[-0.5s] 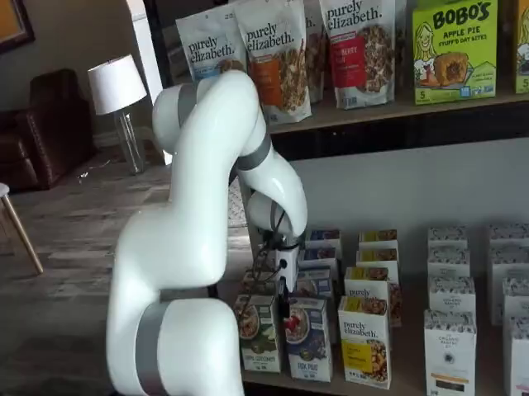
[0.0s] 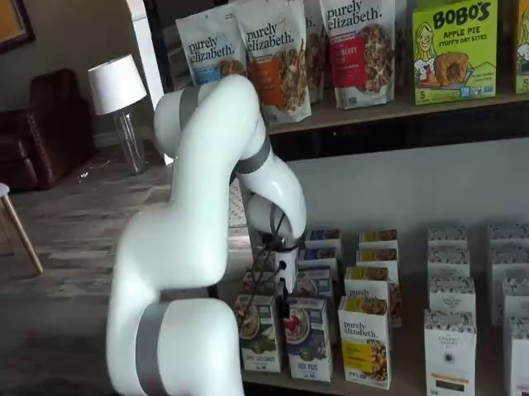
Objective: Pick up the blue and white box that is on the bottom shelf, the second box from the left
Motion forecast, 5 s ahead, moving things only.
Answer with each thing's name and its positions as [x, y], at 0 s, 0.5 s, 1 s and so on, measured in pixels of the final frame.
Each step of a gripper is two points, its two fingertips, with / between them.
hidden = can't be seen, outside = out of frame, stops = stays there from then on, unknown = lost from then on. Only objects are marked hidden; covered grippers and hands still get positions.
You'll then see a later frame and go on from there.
blue and white Flax Plus box: [308, 339] [308, 339] [308, 339] [308, 339] [308, 339] [308, 339] [308, 339] [308, 340] [308, 340] [304, 342] [299, 345]
gripper: [285, 313]/[291, 290] [290, 313]/[296, 289] [297, 314]/[302, 290] [301, 315]/[306, 291] [302, 319]/[307, 297] [301, 323]/[306, 301] [300, 323]/[304, 305] [299, 323]/[303, 307] [299, 321]/[302, 308] [299, 322]/[302, 309] [291, 326]/[294, 312]

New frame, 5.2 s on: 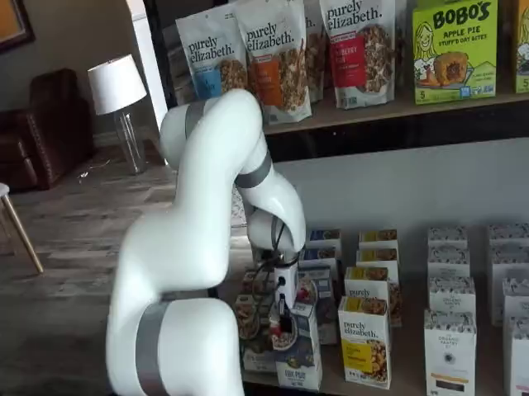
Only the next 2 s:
blue and white Flax Plus box: [297, 346] [287, 347] [277, 349] [269, 329] [260, 310]
gripper: [287, 326]/[290, 313] [278, 328]/[282, 315] [266, 327]/[271, 313] [256, 316]/[261, 301] [247, 287]/[253, 272]

